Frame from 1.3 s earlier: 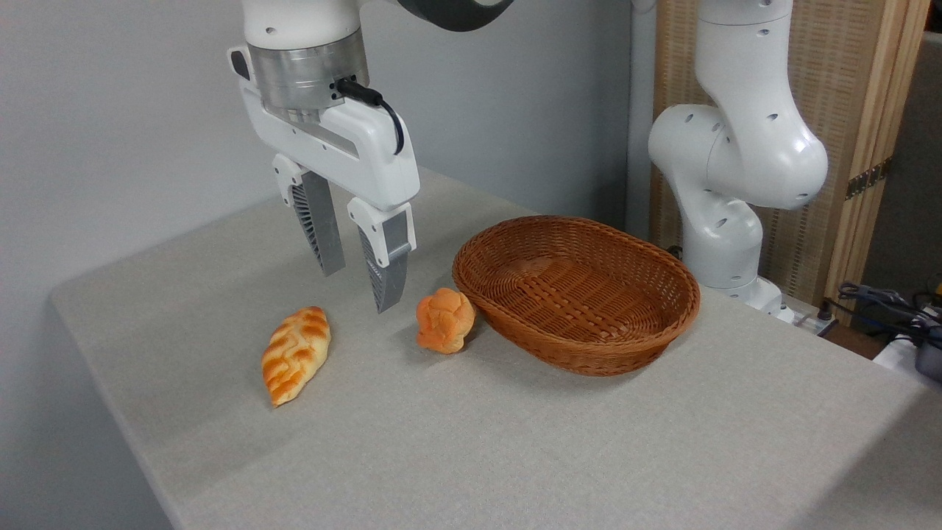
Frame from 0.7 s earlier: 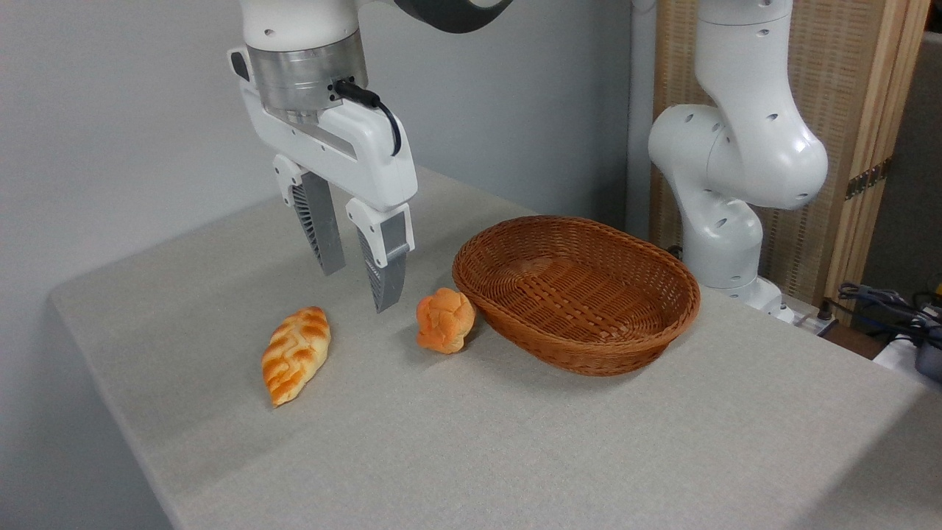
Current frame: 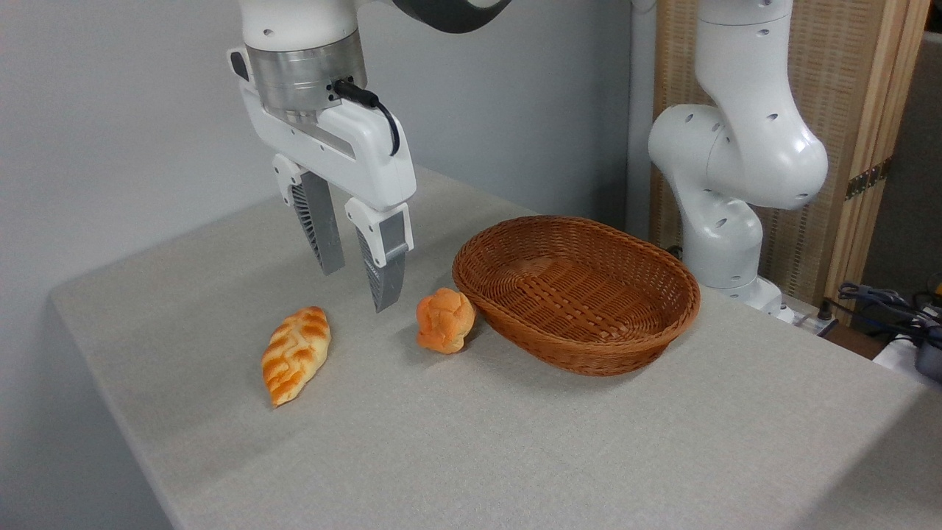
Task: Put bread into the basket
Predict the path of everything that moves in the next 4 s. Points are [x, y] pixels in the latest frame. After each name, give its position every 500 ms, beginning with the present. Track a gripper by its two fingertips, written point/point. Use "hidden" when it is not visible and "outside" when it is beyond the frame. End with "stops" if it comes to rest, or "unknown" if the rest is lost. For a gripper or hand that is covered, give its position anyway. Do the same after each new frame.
round orange bread roll: [445, 319] [445, 319] [445, 320] [446, 322] [448, 324] [438, 316] [454, 284] [524, 261] [559, 275]
robot gripper: [384, 308]/[333, 272] [422, 323]/[382, 287] [460, 333]/[440, 296] [465, 334]/[451, 297] [462, 331]/[454, 303] [447, 316]/[444, 302] [461, 281]/[456, 269] [509, 252]/[501, 236] [514, 256]/[502, 233]

